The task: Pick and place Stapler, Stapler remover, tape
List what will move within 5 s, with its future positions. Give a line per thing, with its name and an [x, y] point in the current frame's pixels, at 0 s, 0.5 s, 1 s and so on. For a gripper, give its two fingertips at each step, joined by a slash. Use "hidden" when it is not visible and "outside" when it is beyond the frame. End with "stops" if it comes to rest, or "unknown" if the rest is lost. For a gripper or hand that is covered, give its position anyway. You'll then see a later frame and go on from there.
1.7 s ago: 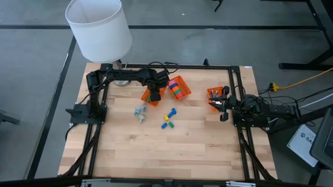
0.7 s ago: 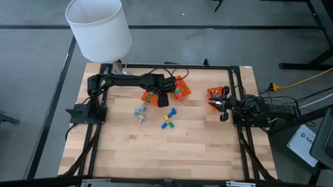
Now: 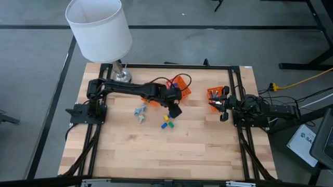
robot's left gripper: [173, 103]/[176, 107] [169, 108]/[173, 113] [168, 112]/[172, 118] [168, 112]/[172, 117] [169, 111]/[170, 113] [169, 108]/[170, 109] [168, 96]/[169, 98] [161, 83]/[162, 85] [154, 79]/[156, 80] [153, 77]/[155, 79] [155, 88]/[156, 89]

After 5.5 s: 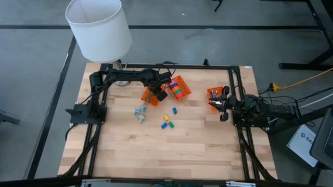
robot's left gripper: [154, 89]/[156, 91] [154, 90]/[157, 94] [161, 92]/[162, 96] [176, 100]/[174, 104] [180, 104]/[178, 107] [184, 108]/[182, 110] [184, 110]/[181, 113] [179, 109]/[174, 114] [178, 110]/[174, 114] [175, 110]/[174, 112] [173, 110]/[172, 112]

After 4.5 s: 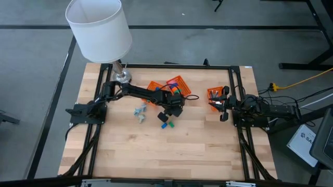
robot's left gripper: [175, 110]/[174, 112] [173, 110]/[172, 112] [171, 99]/[170, 101] [165, 90]/[165, 93] [157, 89]/[157, 91] [151, 87]/[151, 89] [156, 88]/[157, 90] [155, 89]/[157, 91] [155, 88]/[157, 91] [165, 88]/[166, 92] [171, 92]/[171, 95]

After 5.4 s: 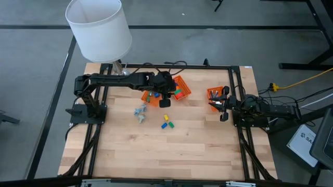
robot's left gripper: [173, 90]/[173, 93] [176, 97]/[175, 100] [175, 106]/[174, 109] [172, 115]/[169, 118] [169, 116]/[165, 120] [169, 116]/[165, 119] [167, 117]/[165, 119] [167, 115]/[165, 117] [169, 106]/[168, 108] [169, 94]/[168, 97] [162, 83]/[162, 86]

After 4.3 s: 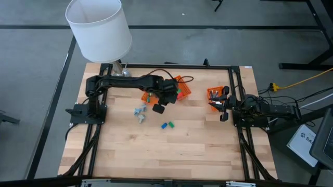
robot's left gripper: [169, 100]/[168, 102] [165, 85]/[164, 88] [156, 86]/[156, 89] [152, 94]/[152, 96] [153, 94]/[154, 96] [153, 94]/[154, 96] [153, 94]/[154, 97] [154, 94]/[154, 97] [154, 96]/[154, 99] [154, 97]/[155, 100] [155, 99]/[155, 102]

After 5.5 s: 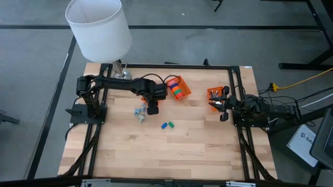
blue cylinder block: [164, 125] [164, 125] hidden hidden hidden hidden hidden hidden hidden hidden [153, 97]
robot's left gripper: [155, 100]/[155, 103] [163, 107]/[163, 110] [166, 118]/[167, 123] [164, 120]/[167, 127] [164, 121]/[167, 127] [164, 119]/[165, 120] [167, 102]/[168, 104] [165, 88]/[166, 90] [157, 87]/[158, 88] [156, 91]/[158, 93] [157, 89]/[159, 92]

